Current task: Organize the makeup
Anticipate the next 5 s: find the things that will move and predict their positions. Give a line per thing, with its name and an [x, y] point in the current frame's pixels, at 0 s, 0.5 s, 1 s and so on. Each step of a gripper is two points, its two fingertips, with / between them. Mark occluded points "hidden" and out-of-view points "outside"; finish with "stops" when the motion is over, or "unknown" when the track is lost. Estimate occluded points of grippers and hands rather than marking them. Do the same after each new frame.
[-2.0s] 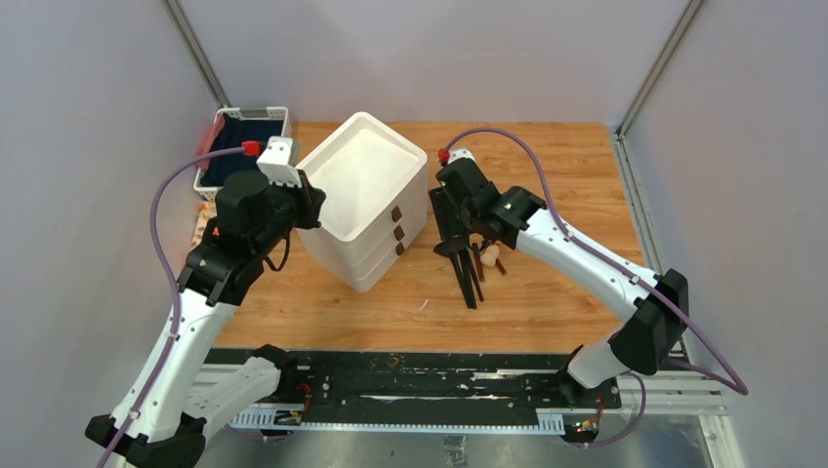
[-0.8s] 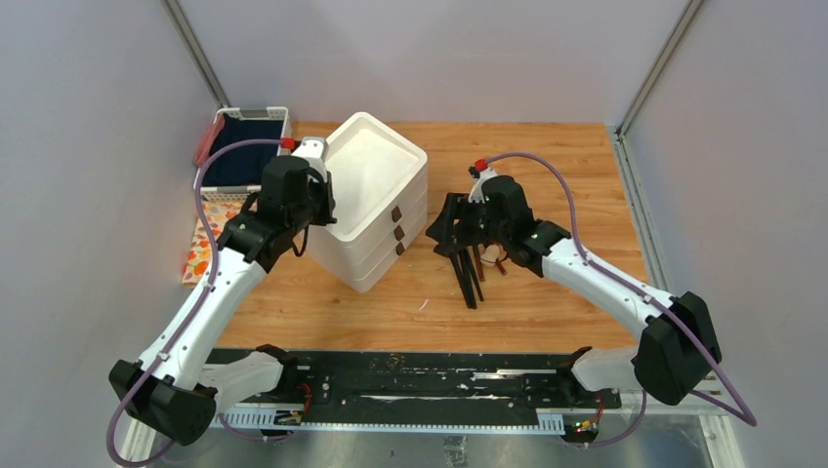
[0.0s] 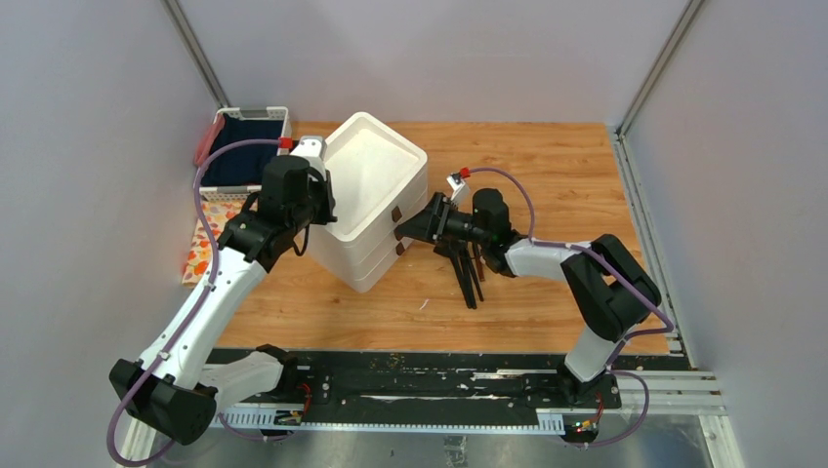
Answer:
robot's right gripper: [397, 228]/[405, 232] [399, 241]/[407, 246] [399, 250]/[408, 256] [394, 229]/[404, 232] [398, 256]/[409, 260] [390, 254]/[399, 259] [391, 249]/[400, 253] [391, 245]/[394, 247] [395, 248]/[395, 248] [393, 246]/[400, 249] [387, 243]/[393, 246]

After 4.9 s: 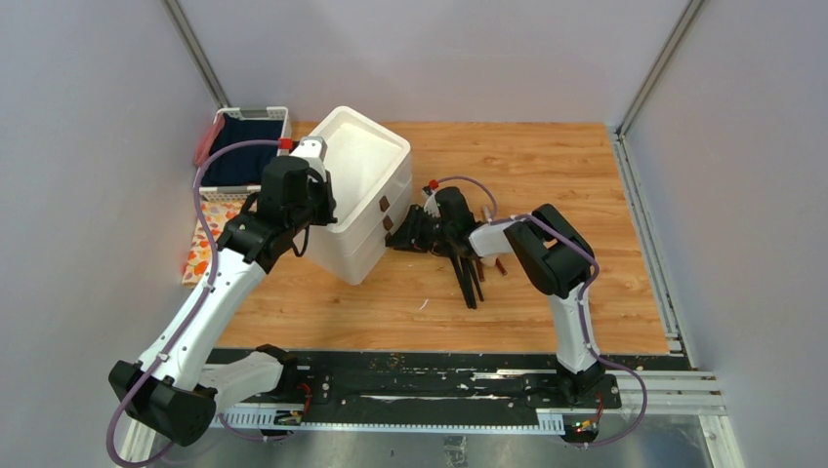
white drawer organizer: [352, 193] [351, 191] [349, 190] [350, 191] [359, 200] [368, 206] stops
white drawer with brown tab: [365, 234] [364, 233] [362, 231] [367, 234] [386, 246] [399, 255] [406, 260] stops
white drawer with brown tab: [362, 216] [361, 215] [360, 213] [360, 213] [368, 223] [378, 229] stops
robot's right gripper: [387, 243]/[393, 246] [385, 237]/[389, 241] [385, 234]/[387, 238] [388, 235]/[388, 235] [408, 254]/[408, 254] [426, 265]/[426, 265] [436, 271]/[436, 271] [454, 249]/[465, 250] [479, 283]/[485, 283] [466, 297]/[475, 295] [461, 298]/[470, 297]

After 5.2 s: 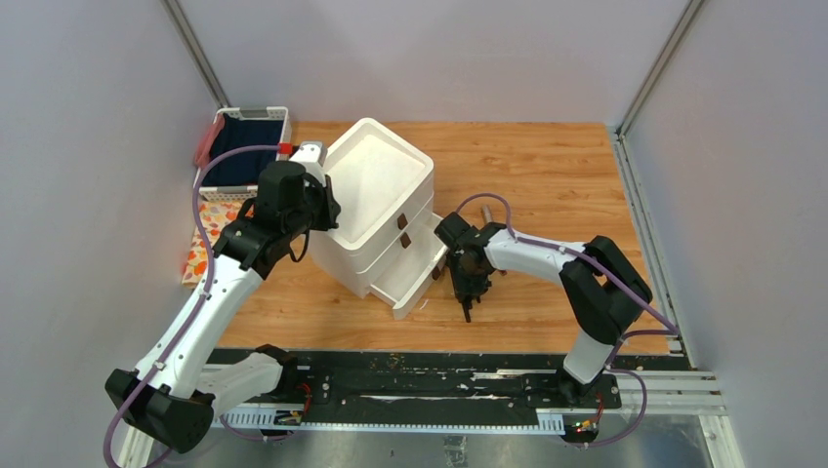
white drawer organizer: [370, 207] [370, 207] [370, 207] [370, 207] [370, 207] [370, 207] [370, 207] [363, 204] [355, 201] stops
white drawer with brown tab: [409, 262] [409, 262] [409, 262] [409, 262] [409, 262] [409, 262] [409, 262] [404, 256] [398, 249] stops
white drawer with brown tab: [380, 230] [380, 230] [380, 230] [380, 230] [380, 230] [380, 230] [380, 230] [373, 226] [365, 221] stops
black fan makeup brush: [463, 281] [481, 275] [483, 275] [484, 275] [482, 275] [477, 263] [451, 248] [417, 240] [403, 244] [403, 252] [405, 255]
black powder makeup brush: [467, 273] [486, 268] stops
thin black makeup brush: [472, 270] [491, 266] stops
robot's right gripper: [462, 298]/[470, 296] [482, 291]/[491, 291] [485, 279]/[496, 279] [483, 279]/[491, 278] [481, 286]/[487, 286] [482, 280]/[486, 280] [445, 255]/[449, 254] [414, 247]/[418, 247] [394, 260]/[398, 260] [399, 254]/[412, 254] [456, 235]/[465, 235]

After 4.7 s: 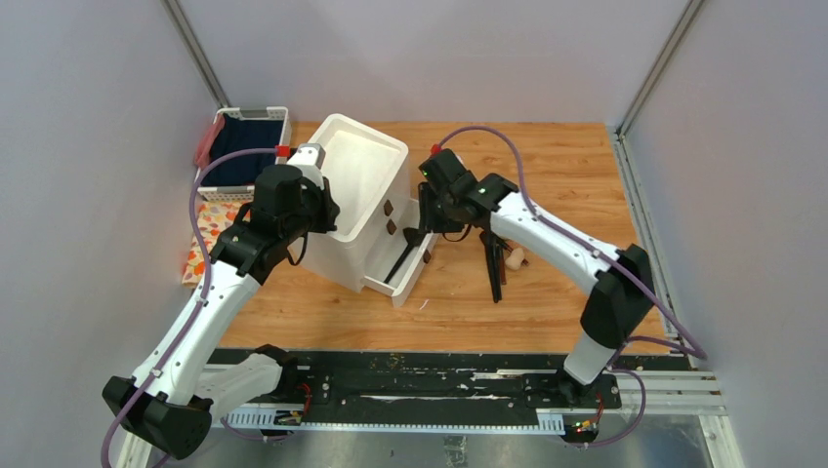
black powder makeup brush: [492, 266] [492, 266] [489, 266] [480, 264] [443, 249] [408, 237] [391, 242] stops
robot's right gripper: [421, 230]/[436, 229] [473, 260]/[480, 259] [487, 262]/[494, 262] [486, 266]/[487, 266] [467, 251]/[467, 251] [404, 240]/[404, 240] [388, 237]/[394, 239] [415, 228]/[422, 229] [480, 248]/[487, 247] [494, 262]/[500, 261] [490, 264]/[493, 264]

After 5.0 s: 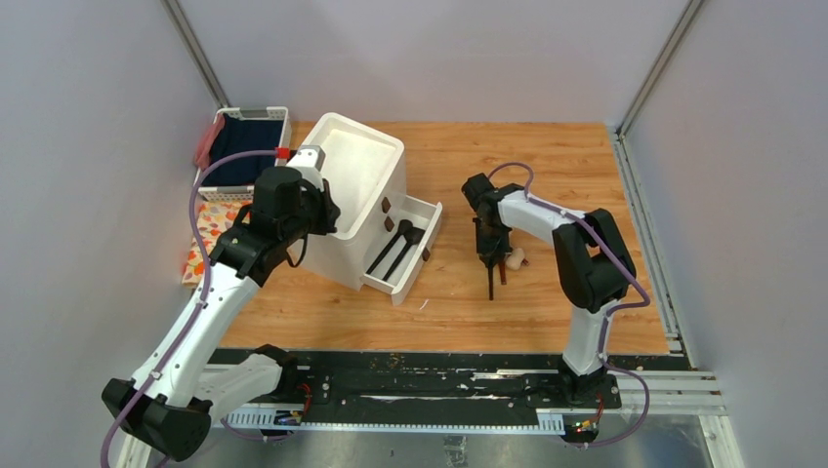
white drawer with brown tab: [396, 247] [396, 247] [396, 247] [396, 247] [396, 247] [396, 247] [404, 251] [405, 251] [396, 247] [379, 241] [362, 235]
thin black makeup brush: [490, 266] [475, 256] [420, 227] [400, 239] [399, 244] [408, 242] [417, 254] [418, 255] hidden hidden hidden
robot's right gripper: [490, 264]/[493, 264] [478, 258]/[478, 258] [421, 224]/[421, 224] [394, 235]/[396, 235] [392, 229]/[401, 231] [403, 234]/[412, 236] [425, 240]/[435, 240] [446, 249]/[446, 249] [424, 251]/[424, 251] [386, 249]/[386, 249] [383, 252]/[386, 252]

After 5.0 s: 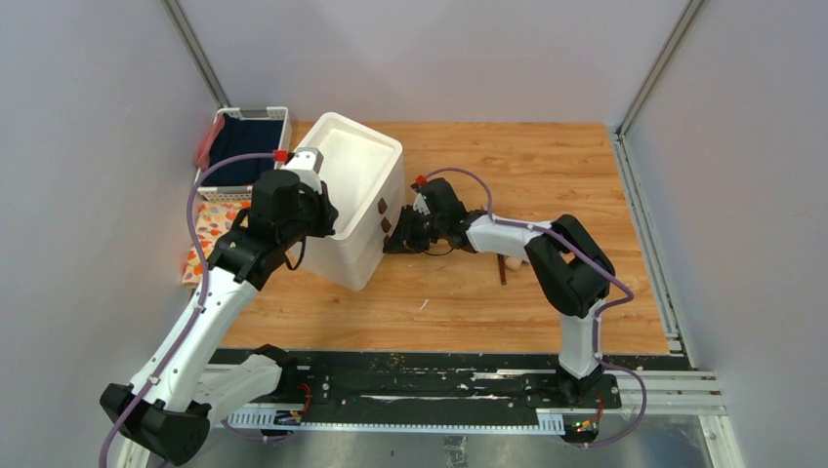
white drawer with brown tab: [358, 217] [358, 217] [358, 217] [358, 217] [358, 217] [358, 217] [358, 217] [361, 219] [374, 225] [394, 234] [400, 237]
robot's right gripper: [384, 250]/[387, 251] [386, 247]/[391, 249] [383, 234]/[386, 238] [384, 227]/[386, 230] [386, 227]/[387, 231] [385, 224]/[386, 228] [384, 220]/[385, 224] [382, 222]/[382, 222] [398, 232]/[398, 232] [428, 240]/[428, 240] [429, 229]/[440, 230]

